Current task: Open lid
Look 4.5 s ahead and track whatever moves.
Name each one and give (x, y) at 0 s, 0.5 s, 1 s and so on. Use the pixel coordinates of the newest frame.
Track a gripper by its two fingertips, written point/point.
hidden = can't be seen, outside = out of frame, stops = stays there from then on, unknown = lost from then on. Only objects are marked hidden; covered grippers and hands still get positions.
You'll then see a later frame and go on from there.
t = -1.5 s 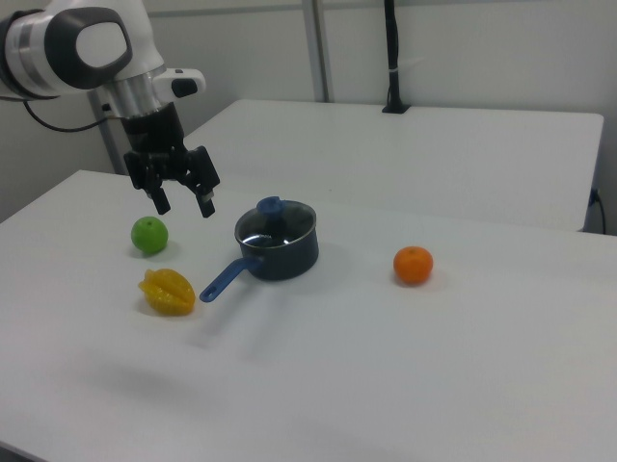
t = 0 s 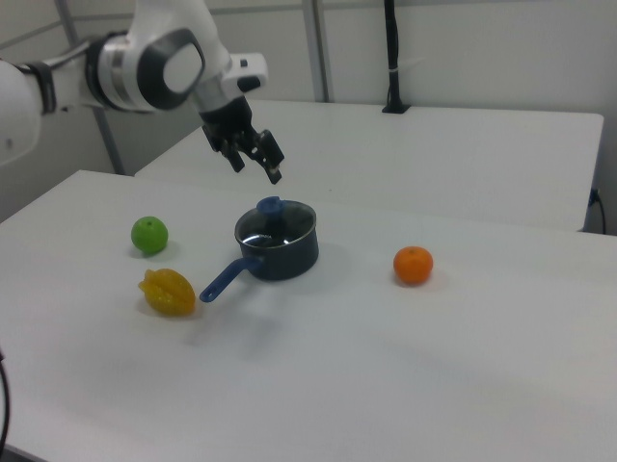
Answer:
glass lid with blue knob: (276, 222) (276, 222) (276, 222) (275, 219) (273, 208) (294, 235) (311, 293) (316, 321) (316, 327) (315, 332)
gripper: (282, 179)/(248, 169) (290, 199)/(260, 190) (289, 209)/(260, 199) (288, 208)/(269, 202) (287, 194)/(267, 188) (312, 203)/(291, 196) (332, 284)/(309, 274) (330, 318)/(307, 307) (337, 313)/(306, 298) (318, 243)/(284, 234)

